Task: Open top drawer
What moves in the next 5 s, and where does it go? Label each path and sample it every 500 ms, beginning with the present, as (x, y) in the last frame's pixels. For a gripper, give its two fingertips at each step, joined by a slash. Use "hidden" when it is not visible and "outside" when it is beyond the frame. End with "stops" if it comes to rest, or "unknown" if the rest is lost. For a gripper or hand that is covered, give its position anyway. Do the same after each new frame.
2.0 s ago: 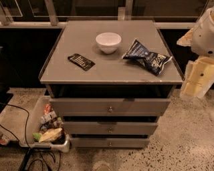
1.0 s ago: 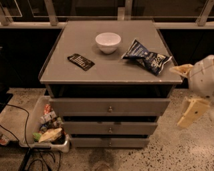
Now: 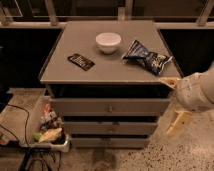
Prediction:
robot gripper with yellow fingers: (158, 79)/(168, 134) (155, 84)/(160, 135) (151, 89)/(152, 135) (146, 91)/(145, 133) (142, 89)/(140, 128) (141, 87)/(137, 125) (139, 87)/(135, 123) (140, 87)/(135, 123) (139, 89)/(134, 117) (137, 94)/(134, 112) (136, 98)/(134, 113)

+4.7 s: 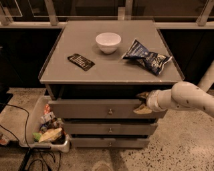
gray top drawer: (110, 101) (110, 102) (110, 103) (110, 104) (110, 104) (110, 104) (110, 104) (110, 106) (110, 108) stops
robot gripper with yellow fingers: (136, 96)/(134, 111) (136, 99)/(134, 113) (136, 101)/(134, 114) (136, 103)/(134, 116) (136, 103)/(135, 116) (137, 100)/(135, 118) (140, 95)/(136, 127) (139, 100)/(135, 124) (137, 105)/(135, 122) (137, 108)/(135, 121) (137, 109)/(135, 122)

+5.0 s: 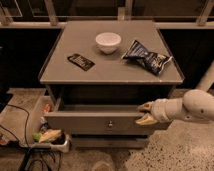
robot gripper with yellow fingers: (137, 109)/(135, 122) (137, 109)/(135, 122) (137, 106)/(135, 121) (137, 102)/(135, 125) (139, 100)/(137, 138) (143, 112)/(139, 140) (143, 116)/(141, 135) (143, 117)/(140, 139) (143, 117)/(139, 143) (144, 113)/(143, 147) (146, 108)/(147, 151)

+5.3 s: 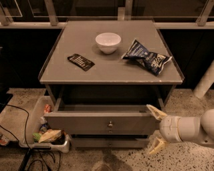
gray top drawer: (110, 109) (110, 109) (110, 109) (110, 109) (110, 109) (110, 109) (110, 110) (110, 112) (110, 114) stops
robot gripper with yellow fingers: (147, 105)/(149, 153) (144, 101)/(147, 148) (142, 98)/(145, 144) (140, 99)/(144, 144) (139, 104)/(143, 149) (137, 107)/(141, 148) (137, 110)/(139, 143) (136, 113)/(138, 136) (136, 116)/(137, 129) stops

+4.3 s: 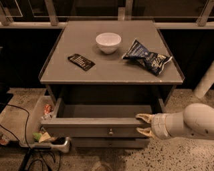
gray top drawer: (110, 114) (110, 114) (110, 114) (110, 115) (110, 117) (110, 117) (110, 118) (110, 118) (110, 118) (110, 119) (110, 120)
robot gripper with yellow fingers: (136, 116)/(137, 129) (136, 116)/(137, 129) (136, 117)/(137, 130) (136, 118)/(137, 131) (136, 120)/(137, 133) (136, 122)/(137, 133) (135, 124)/(137, 133) (135, 124)/(137, 133) (135, 125)/(137, 134) (135, 126)/(137, 135) (135, 129)/(137, 138)

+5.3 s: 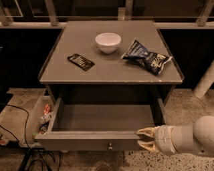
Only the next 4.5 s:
gray top drawer: (110, 122) (110, 123) (110, 123) (110, 125) (110, 126) (110, 128) (109, 130) (110, 132) stops
robot gripper with yellow fingers: (136, 133)/(138, 142) (137, 134)/(139, 146) (136, 134)/(140, 155) (137, 137)/(140, 149) (138, 139)/(140, 149) (138, 142)/(140, 152) (138, 147)/(140, 156) (139, 150)/(142, 160) (139, 150)/(142, 160) (140, 150)/(148, 168)

